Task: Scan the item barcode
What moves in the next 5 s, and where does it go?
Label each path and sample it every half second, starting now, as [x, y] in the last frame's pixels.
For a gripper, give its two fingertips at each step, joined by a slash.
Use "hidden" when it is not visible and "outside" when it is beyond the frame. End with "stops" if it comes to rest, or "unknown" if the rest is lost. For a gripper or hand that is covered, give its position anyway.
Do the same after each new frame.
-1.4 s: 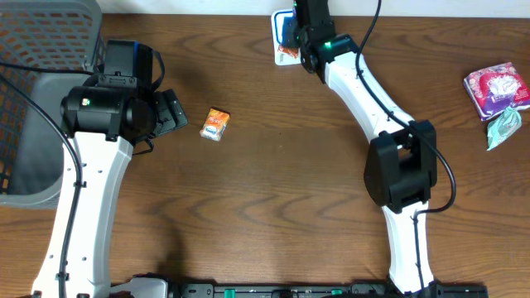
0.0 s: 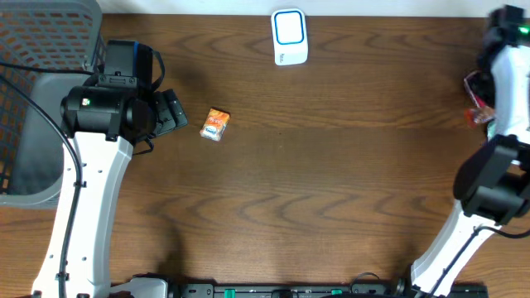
red candy bar: [489, 114] [496, 131] [503, 148] [509, 161] stops
small orange tissue pack: [214, 124] [214, 124] [214, 124] [214, 124] [214, 124] [214, 124] [216, 125] [222, 131] [256, 137] [291, 137] [291, 135]
right gripper: [490, 106]/[495, 111] [496, 121]/[504, 127] [502, 137]/[513, 144] [499, 131]/[518, 141] [437, 58]/[478, 74] [300, 60]/[332, 80] [217, 98]/[250, 113] [219, 126]/[235, 132] [251, 129]/[267, 134] [283, 124]/[305, 128] [271, 132]/[301, 134]

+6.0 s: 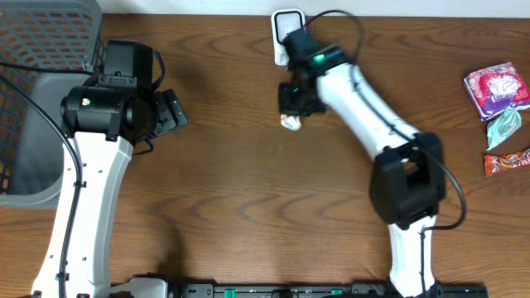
small orange tissue pack: [291, 116] [290, 127] [294, 130] [298, 129] [296, 129] [301, 112] [316, 85] [300, 47] [297, 13] hidden hidden
right gripper: [284, 112]/[301, 113] [289, 123]/[295, 128] [312, 121]/[321, 128] [313, 118]/[323, 125] [298, 123]/[302, 129] [304, 110]/[305, 116] [319, 85]/[320, 90] [302, 49]/[304, 53] [294, 16]/[301, 18] [298, 15]/[309, 15] [287, 19]/[299, 18]

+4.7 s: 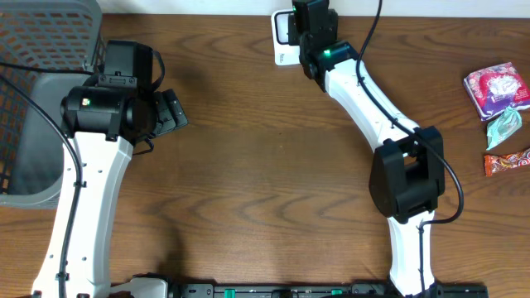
right gripper: [298, 18]/[310, 18] [280, 20]/[291, 18] [365, 43]/[376, 43] [449, 67]/[461, 68] [505, 101]/[517, 104] [511, 131]/[526, 138] [491, 113]/[522, 125] [439, 122]/[489, 134] [399, 194]/[454, 203] [402, 218]/[456, 226] [394, 206]/[448, 212]

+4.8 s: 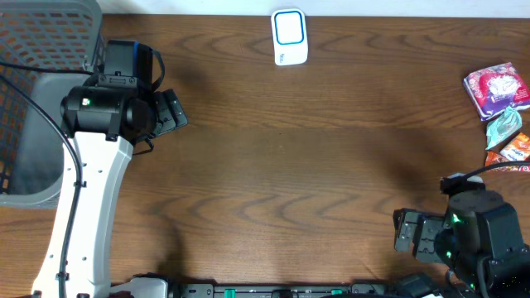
left gripper: [124, 128]/[176, 112] [124, 128]/[176, 112] [124, 128]/[176, 112] [124, 128]/[176, 112] [124, 128]/[176, 112] [124, 128]/[176, 112] [124, 128]/[176, 112] [124, 128]/[176, 112] [124, 129]/[175, 113] [121, 135]/[172, 118] [119, 141]/[169, 123]
right gripper: [402, 219]/[455, 227] [381, 187]/[436, 189] [372, 178]/[423, 173] [370, 170]/[419, 162] [377, 167]/[426, 164] [382, 168]/[431, 167] stops

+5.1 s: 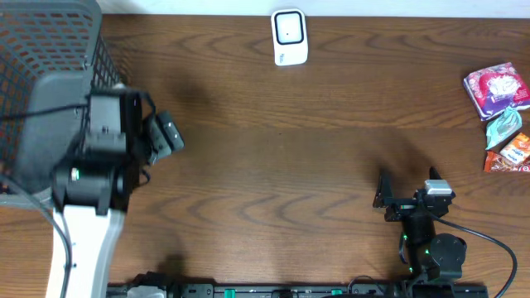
left gripper: [118, 142]/[168, 124] [123, 166]/[173, 152] [130, 176]/[181, 165] [131, 172]/[182, 164] [130, 166]/[181, 161] [130, 159]/[180, 159] [130, 161]/[179, 160] [131, 165]/[180, 164] stops

